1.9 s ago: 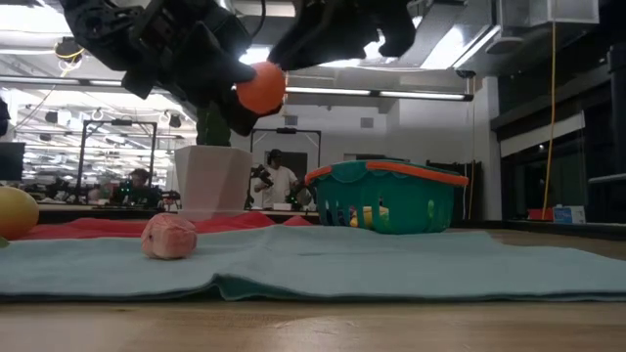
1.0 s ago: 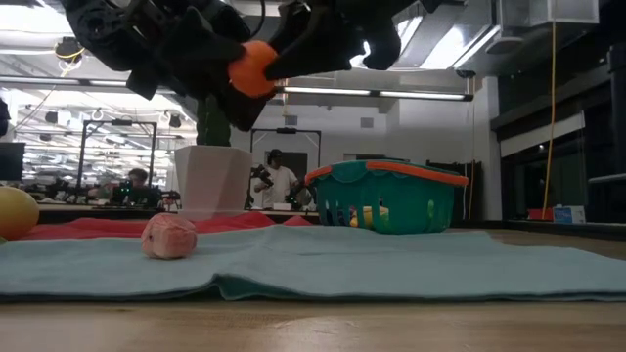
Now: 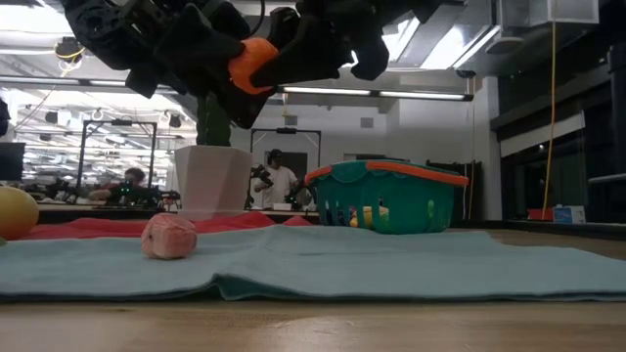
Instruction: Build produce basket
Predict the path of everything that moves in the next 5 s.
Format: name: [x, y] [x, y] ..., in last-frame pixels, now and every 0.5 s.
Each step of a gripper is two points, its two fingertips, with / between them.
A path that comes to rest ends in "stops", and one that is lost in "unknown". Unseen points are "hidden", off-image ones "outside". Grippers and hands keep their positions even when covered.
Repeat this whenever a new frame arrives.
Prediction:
orange toy fruit: [254, 66] [253, 67] [250, 65] [256, 56] [269, 68] [283, 87] [312, 98] [367, 86] [397, 89] [397, 99] [381, 121]
robot's left gripper: [272, 88]/[244, 56] [272, 91]/[244, 59] [276, 94]/[246, 59] [277, 106]/[248, 69] [273, 103]/[245, 72] [257, 81]/[232, 56] [250, 89]/[232, 72] [232, 77]/[218, 61] [231, 90]/[229, 79] stops
robot's right gripper: [251, 79]/[240, 72] [250, 79]/[241, 72] [248, 77]/[242, 73] [252, 75]/[246, 72] [269, 72]/[263, 71] [276, 84]/[274, 86] [302, 101]/[300, 104] [362, 77]/[360, 83] [393, 100]/[398, 102] [390, 101]/[395, 102] [372, 129]/[377, 128]

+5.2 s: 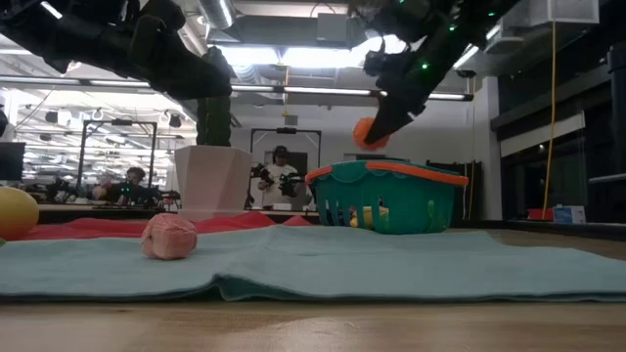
orange toy fruit: [372, 134] [369, 163] hidden hidden [375, 194] [376, 203] stops
robot's left gripper: [231, 91]/[228, 81] [231, 92]/[228, 81] [231, 92]/[228, 81] [231, 93]/[228, 80] [230, 93]/[228, 79] [231, 91]/[228, 80] [222, 91]/[216, 81] [168, 82]/[138, 63] [141, 95]/[115, 69] [103, 63]/[65, 16] [73, 45]/outside
robot's right gripper: [367, 142]/[371, 141] [364, 171]/[367, 171] [375, 182]/[378, 182] [371, 186]/[375, 186] [371, 190]/[375, 190] [372, 188]/[378, 188] [366, 123]/[371, 128] [384, 121]/[388, 125] [384, 118]/[388, 123] stops

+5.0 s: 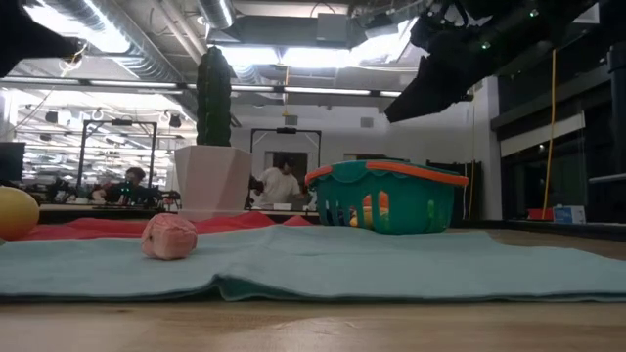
robot's left gripper: [73, 45]/outside [49, 74]/[27, 9] outside outside/[14, 119] outside/[21, 149] outside/[63, 160] outside/[44, 192] outside/[52, 202] outside/[40, 218] outside/[39, 219] outside/[31, 219]
robot's right gripper: [386, 115]/[388, 120] [393, 109]/[390, 114] [396, 110]/[391, 113] [397, 112]/[392, 115] [399, 114]/[394, 118] [400, 117]/[395, 120] [402, 120]/[397, 122] stops

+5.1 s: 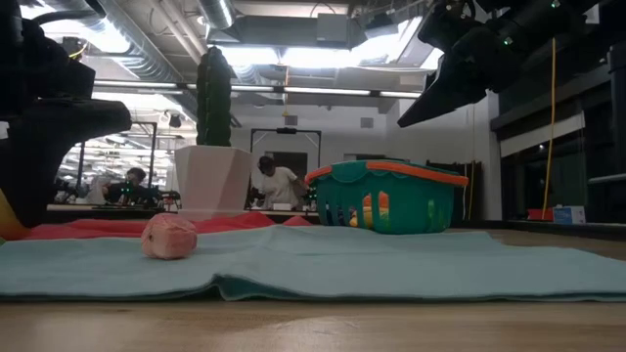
yellow toy lemon: [7, 213] [57, 156] [106, 98] [149, 51] [184, 29] [249, 32] [321, 29] [352, 62] [355, 93] [358, 103] [361, 112]
robot's left gripper: outside/[31, 219] outside/[11, 213] [77, 133]/[109, 120] [147, 56]/[165, 35] [180, 40]/[194, 19] [237, 39]/[251, 22] [327, 25]/outside [342, 71]/[352, 52] [359, 102]/[369, 90] [351, 116]/[359, 106] [361, 118]/[370, 110]
robot's right gripper: [404, 121]/[399, 125] [405, 123]/[400, 126] [403, 121]/[398, 124] [426, 117]/[418, 125] [470, 73]/[446, 91] [485, 68]/[454, 90] [516, 53]/[473, 80] [527, 47]/[480, 76] [474, 72]/[451, 90] [449, 90]/[437, 105] [438, 98]/[432, 110]

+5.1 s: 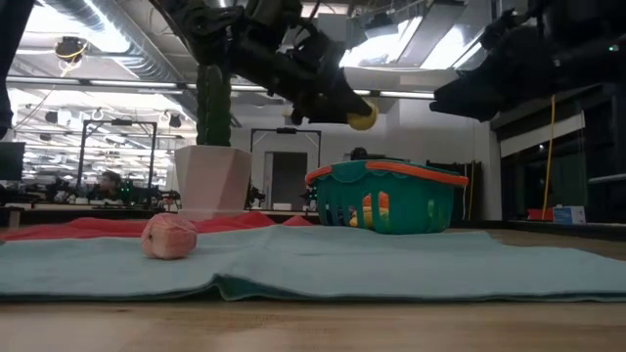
yellow toy lemon: [362, 114] [363, 135] hidden hidden hidden hidden hidden hidden hidden hidden hidden
robot's left gripper: [358, 120]/[368, 112] [358, 135]/[366, 130] [367, 164]/[375, 161] [361, 181]/[369, 181] [361, 173]/[372, 173] [354, 119]/[361, 114] [285, 83]/[285, 74] [252, 61]/[235, 42] [225, 87]/[198, 60] [191, 85]/[145, 48] [172, 161]/[111, 146]
robot's right gripper: [434, 96]/[430, 107] [425, 88]/[424, 99] [424, 92]/[423, 102] [424, 92]/[423, 102] [424, 93]/[423, 102] [426, 106]/[425, 115] [420, 122]/[419, 130] [416, 125]/[416, 133] [419, 119]/[416, 133] [418, 103]/[414, 119] [426, 86]/[417, 107]

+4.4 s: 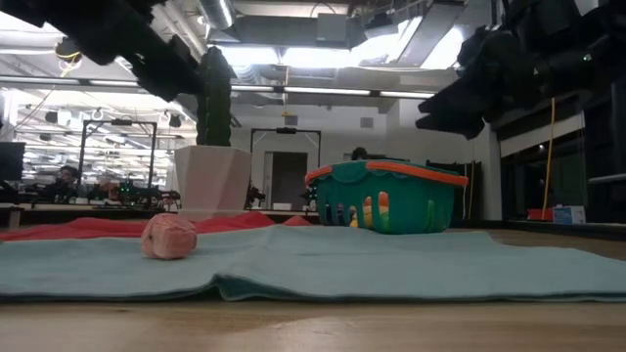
pink toy food: [168, 237] [168, 237] [168, 237] [168, 237] [168, 237] [168, 237] [169, 237] [171, 235] [170, 216] [170, 161] [173, 123]
robot's left gripper: [201, 87]/[162, 53] [171, 146]/[111, 125] [186, 197]/[125, 193] [187, 212]/[130, 211] [187, 223]/[139, 224] [193, 222]/[153, 222] [186, 245]/[144, 245] [183, 245]/[148, 244] [172, 234]/[158, 233] [174, 176]/[162, 172] [171, 87]/[166, 84]
robot's right gripper: [419, 110]/[415, 125] [425, 90]/[417, 110] [427, 86]/[418, 108] [429, 87]/[419, 109] [437, 80]/[424, 104] [437, 80]/[424, 104] [438, 82]/[424, 106] [438, 83]/[424, 106] [438, 84]/[425, 107] [438, 84]/[425, 108] [451, 68]/[433, 97]

